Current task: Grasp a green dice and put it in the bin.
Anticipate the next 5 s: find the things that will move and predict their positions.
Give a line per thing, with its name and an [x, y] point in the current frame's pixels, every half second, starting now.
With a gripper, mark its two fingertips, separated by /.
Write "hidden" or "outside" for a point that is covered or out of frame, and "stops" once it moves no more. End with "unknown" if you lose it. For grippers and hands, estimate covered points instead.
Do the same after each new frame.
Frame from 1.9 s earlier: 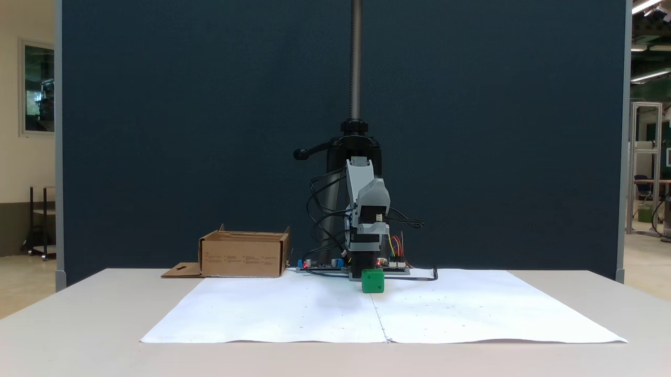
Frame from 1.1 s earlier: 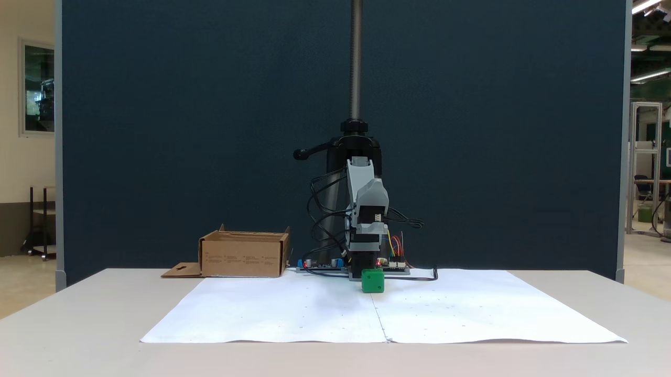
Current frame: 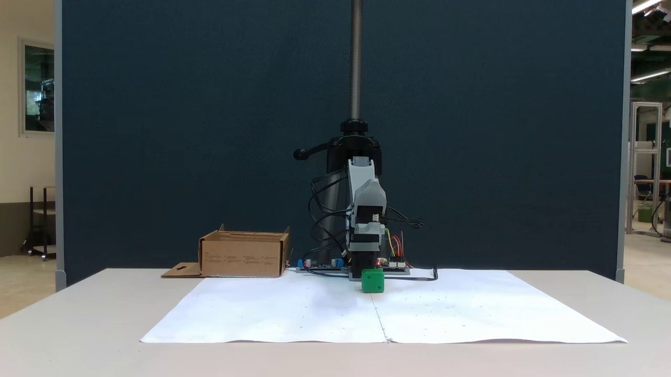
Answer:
gripper: [374, 183]/[375, 217] [372, 183]/[373, 217] [374, 189]/[374, 223] [381, 185]/[380, 218] [382, 237]/[379, 248] [377, 249]/[374, 251] [369, 254]/[370, 255] [368, 263]/[371, 260] [376, 268]/[375, 264] [377, 274]/[375, 270] [378, 276]/[376, 273]

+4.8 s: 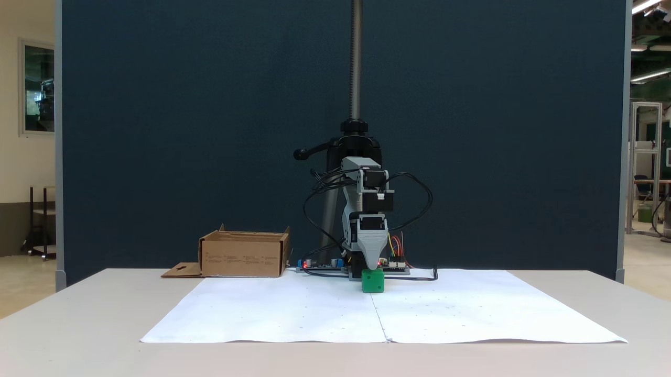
green dice: [373, 281] [373, 281] [373, 281] [373, 281] [373, 281] [373, 281] [373, 281] [373, 281] [373, 282] [356, 269] [339, 257]
gripper: [378, 273]/[376, 271] [378, 278]/[376, 275] [377, 284]/[375, 279] [377, 291]/[375, 283] [377, 295]/[375, 286] [377, 298]/[375, 289] [375, 300]/[374, 291] [376, 300]/[375, 292] [377, 300]/[376, 294] [377, 300]/[376, 296] [353, 286]/[359, 290]

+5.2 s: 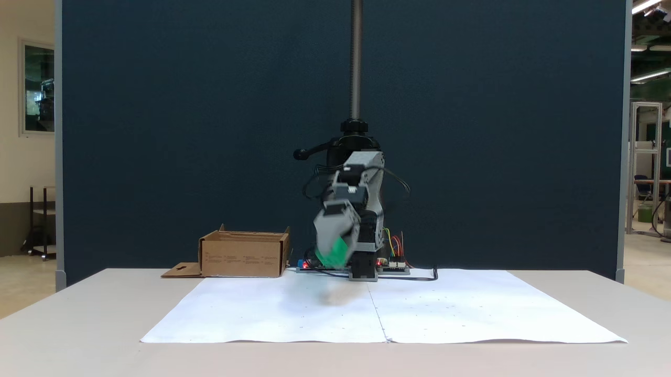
green dice: [332, 252] [262, 202] [245, 215] hidden hidden hidden hidden hidden hidden hidden hidden
gripper: [320, 249]/[329, 259] [229, 190]/[238, 203] [229, 218]/[238, 228] [226, 226]/[240, 239] [224, 198]/[239, 217] [231, 167]/[246, 195] [322, 163]/[327, 196] [376, 241]/[374, 264] [374, 272]/[372, 294] [373, 212]/[373, 246] [371, 187]/[372, 223]

